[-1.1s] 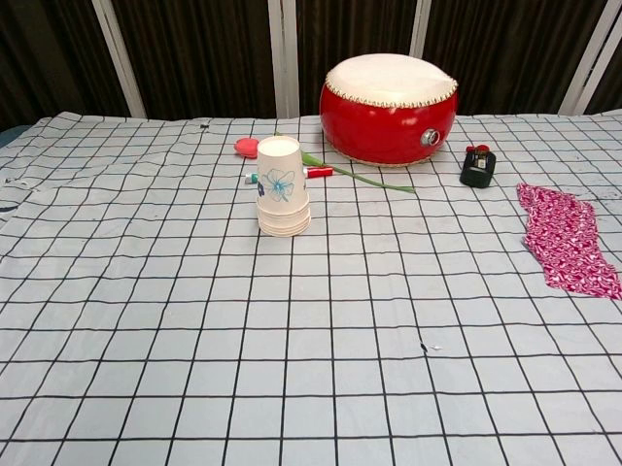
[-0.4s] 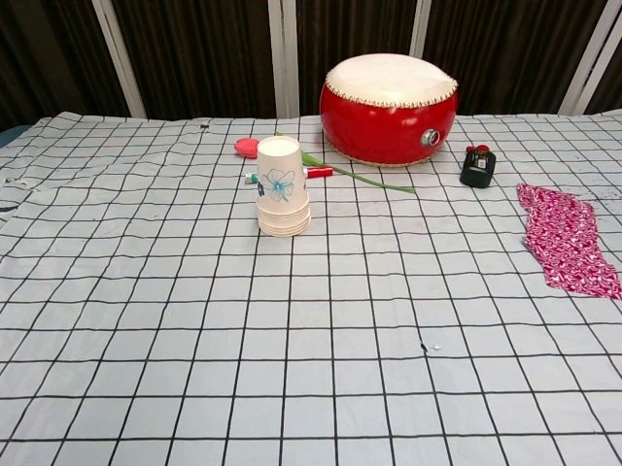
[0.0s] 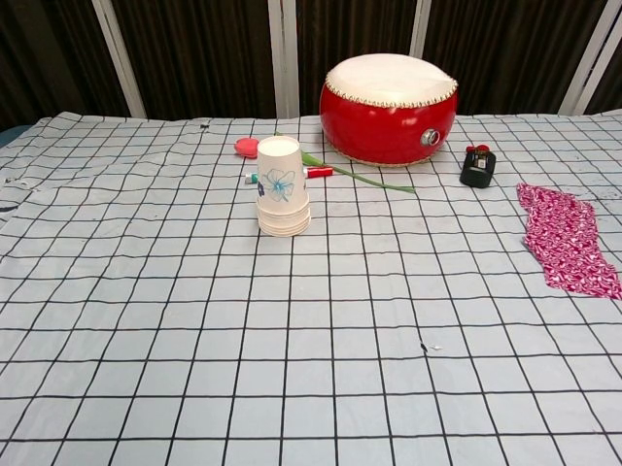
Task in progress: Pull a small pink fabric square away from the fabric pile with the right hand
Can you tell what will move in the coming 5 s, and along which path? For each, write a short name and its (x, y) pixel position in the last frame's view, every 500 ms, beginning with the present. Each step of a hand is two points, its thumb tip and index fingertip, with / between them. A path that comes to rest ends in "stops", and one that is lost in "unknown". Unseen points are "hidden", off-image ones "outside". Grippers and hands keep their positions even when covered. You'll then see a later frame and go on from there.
pink patterned fabric square: (580, 276) (580, 276) (580, 276) (580, 276) (580, 276) (580, 276) (585, 283) (594, 302) (597, 309) stops
right robot hand: outside outside outside (620, 296)/(618, 259) (620, 302)/(585, 269) (620, 304)/(570, 272) (620, 313)/(571, 281) (620, 333)/(581, 301) (620, 333)/(585, 300) (620, 289)/(573, 255) (620, 288)/(578, 256)

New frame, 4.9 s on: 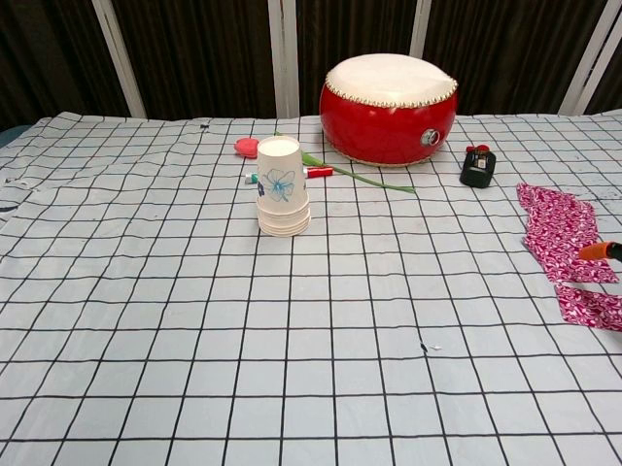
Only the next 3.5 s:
pink patterned fabric square: (575, 265) (575, 265) (563, 263) (531, 264) (483, 271) (475, 273) stops
right robot hand: (620, 286)/(578, 254) (620, 292)/(579, 262) (620, 294)/(558, 264) (591, 294)/(526, 264) (546, 300)/(482, 271) (531, 283)/(469, 255) (615, 236)/(543, 162) outside

